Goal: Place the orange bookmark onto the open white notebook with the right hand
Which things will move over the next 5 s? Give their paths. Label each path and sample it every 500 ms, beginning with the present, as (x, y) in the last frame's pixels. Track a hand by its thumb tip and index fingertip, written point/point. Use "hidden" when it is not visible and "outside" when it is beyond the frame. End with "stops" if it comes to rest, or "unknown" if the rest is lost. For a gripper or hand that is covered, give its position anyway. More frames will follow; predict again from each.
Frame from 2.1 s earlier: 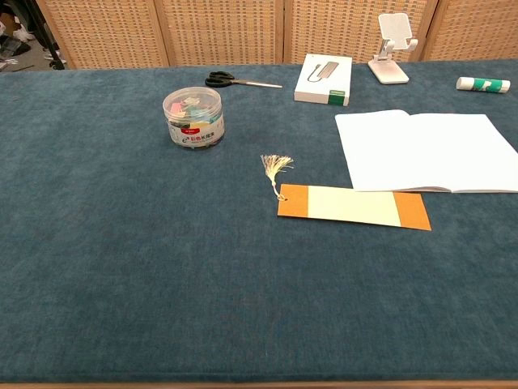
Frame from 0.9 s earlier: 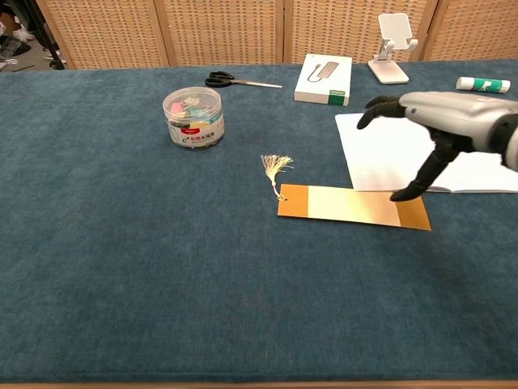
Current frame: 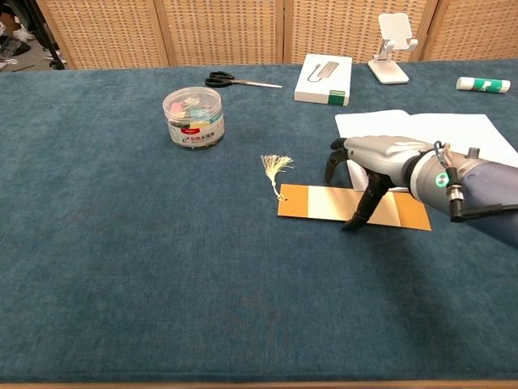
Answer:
orange bookmark with tassel: (353, 205) (357, 209) (345, 207) (368, 138) (421, 92) (451, 102) (458, 126) (454, 135) (449, 138) (448, 143) (454, 146)
right robot hand: (343, 229)/(328, 182) (342, 230)/(332, 191) (332, 230)/(318, 187) (349, 156)/(346, 118) (397, 100)/(411, 71) (424, 102)/(448, 77) (424, 117)/(455, 93) (421, 126)/(453, 102) (418, 129)/(450, 106) (413, 134)/(449, 111) (416, 127)/(455, 105)

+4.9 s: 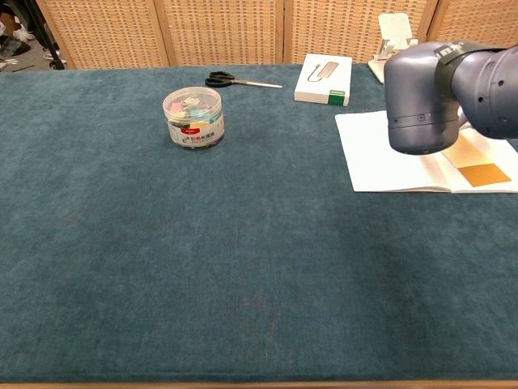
right robot hand: (411, 131)/(453, 109) (450, 107)/(471, 86) (492, 105)/(516, 93) (504, 149)/(513, 130) (516, 186)/(501, 160) (516, 198)/(489, 174) (516, 202)/(479, 178) (514, 207)/(473, 185) (511, 206)/(470, 184) (507, 204)/(466, 182) (504, 206)/(464, 184)

